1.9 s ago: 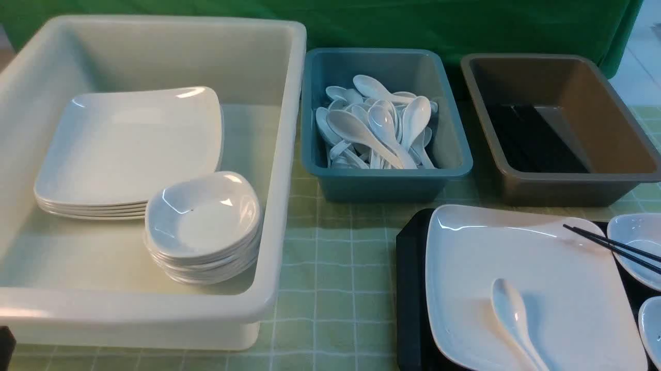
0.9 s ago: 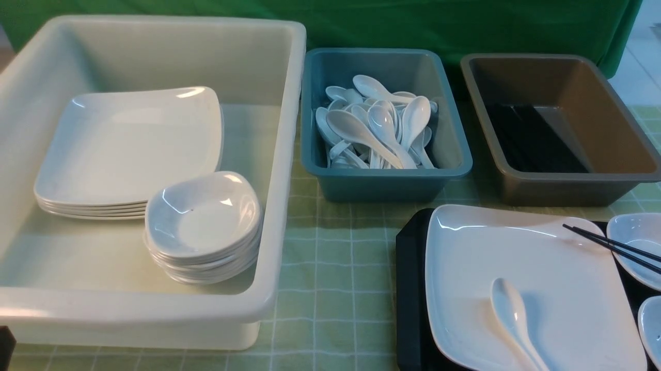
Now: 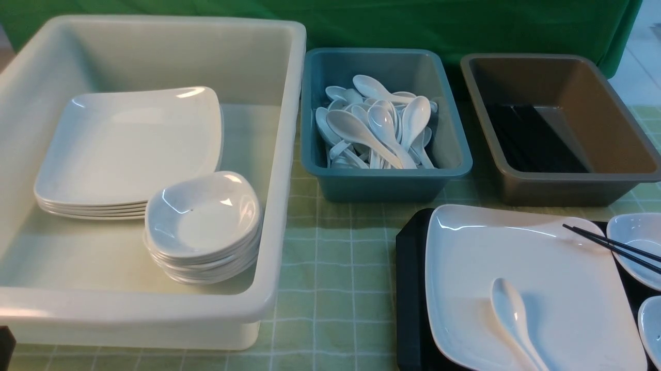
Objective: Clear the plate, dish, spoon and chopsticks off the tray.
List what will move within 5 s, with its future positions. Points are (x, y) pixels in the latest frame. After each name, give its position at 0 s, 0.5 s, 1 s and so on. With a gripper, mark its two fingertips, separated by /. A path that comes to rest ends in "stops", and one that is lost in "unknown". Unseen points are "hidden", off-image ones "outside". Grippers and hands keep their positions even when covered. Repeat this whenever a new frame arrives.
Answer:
black chopsticks: (632, 255) (632, 255) (632, 255) (632, 255) (632, 255) (632, 255) (632, 255) (632, 255) (634, 253) (643, 247) (649, 125)
small white dish: (655, 332) (655, 332) (655, 332) (655, 332) (655, 332) (655, 332) (655, 332) (655, 332) (655, 334) (656, 347) (656, 349)

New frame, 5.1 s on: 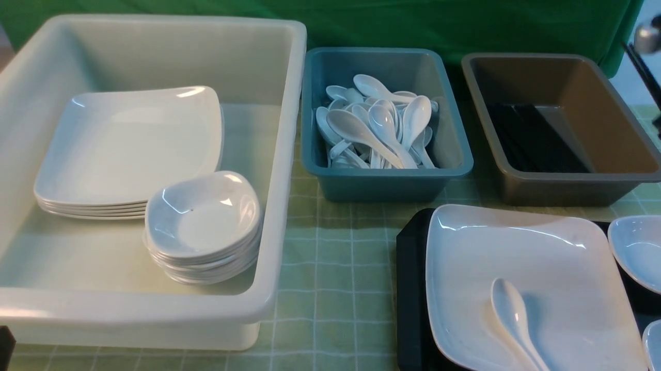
black chopsticks: (651, 85) (578, 75) (550, 135) stops
left gripper: (5, 328)/(13, 338) (5, 328)/(13, 338) (5, 328)/(13, 338) (5, 323)/(13, 333) (4, 307)/(11, 314) outside outside (387, 264)/(380, 279) (572, 352)/(532, 346) (563, 368)/(514, 370) (535, 359)/(502, 361)
right gripper: outside (575, 49)/(584, 45) (562, 102)/(560, 82) (621, 89)/(617, 76) outside outside outside outside outside outside outside

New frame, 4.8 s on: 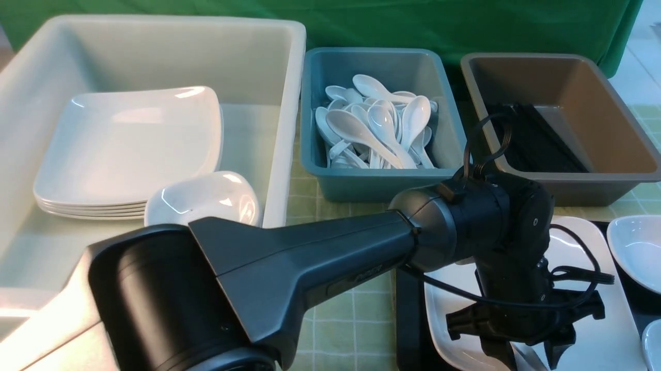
white soup spoon: (517, 325) (498, 329) (497, 331) (446, 202) (374, 52) (383, 110) stops
left gripper: (553, 367)/(515, 370) (515, 350)/(487, 351) (506, 355)/(490, 353) (453, 203)/(443, 203) (377, 62)/(366, 63) (391, 74)/(351, 85) outside (405, 276)/(393, 282) (443, 263)/(410, 262) (456, 273)/(409, 267) (452, 298)/(394, 287)

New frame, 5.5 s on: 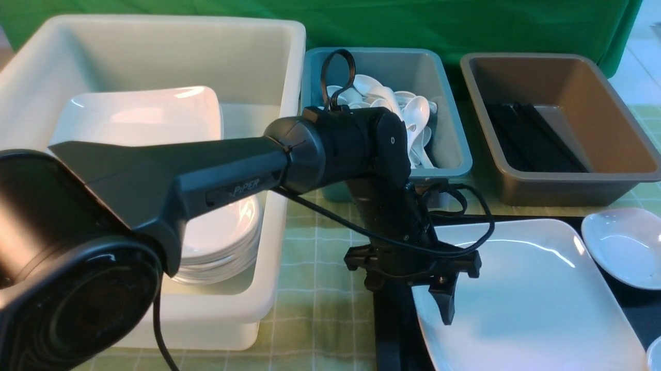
white square plate: (523, 307) (514, 308) (506, 303) (492, 292) (468, 278) (490, 270) (491, 209) (271, 21) (68, 41) (89, 85) (105, 113)
small white dish: (631, 248) (621, 247) (618, 242) (618, 237) (616, 242) stops
black tray: (538, 308) (529, 308) (525, 308) stops
left gripper: (447, 324)/(380, 307) (443, 321)/(377, 307) (427, 301)/(385, 291) (407, 267)/(395, 261) (407, 231)/(397, 225) (433, 217)/(422, 211) (419, 149)/(407, 143) outside outside outside (15, 99)/(7, 103)

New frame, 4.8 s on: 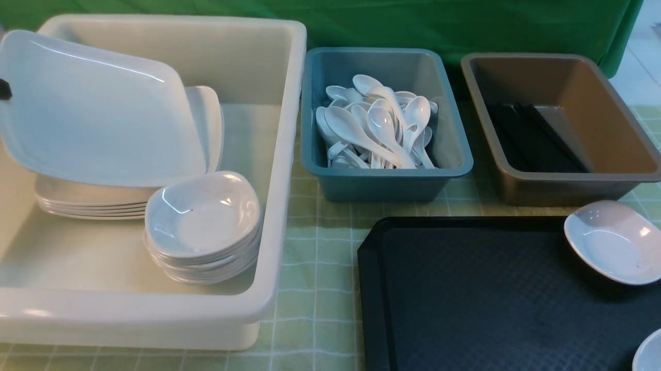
white square plate: (101, 111) (112, 114) (121, 119) (128, 143) stops
small white dish: (616, 242) (616, 242) (616, 242) (616, 242) (616, 242) (616, 243) (616, 244) hidden hidden (193, 214) (203, 210)
left gripper: (10, 95)/(3, 99) (22, 104)/(12, 109) (42, 96)/(34, 105) (54, 73)/(55, 95) (45, 70)/(43, 83) (52, 82)/(49, 95) (59, 93)/(56, 107) stops
right gripper: outside outside outside outside outside outside (580, 295)/(596, 264) (405, 255)/(415, 232) (229, 214)/(233, 200) (205, 258)/(207, 245) (219, 264)/(213, 223)

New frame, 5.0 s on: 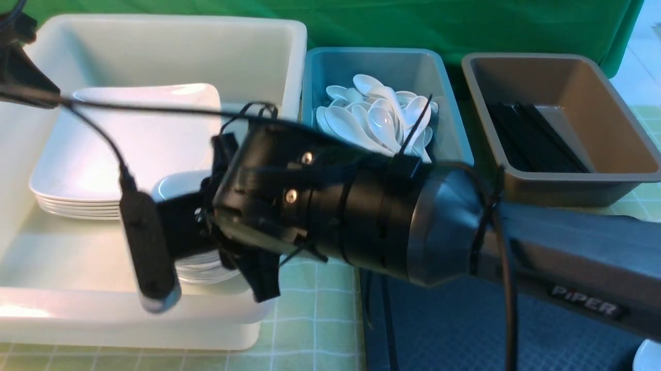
small white dish: (653, 358) (653, 358) hidden (653, 358) (653, 358) hidden (448, 179) (235, 170) (197, 204) stops
right gripper: (219, 264)/(213, 223) (484, 200)/(476, 170) outside outside outside outside (428, 218)/(434, 206) (234, 216)/(237, 203) (189, 246)/(188, 222) (165, 239)/(161, 196) outside

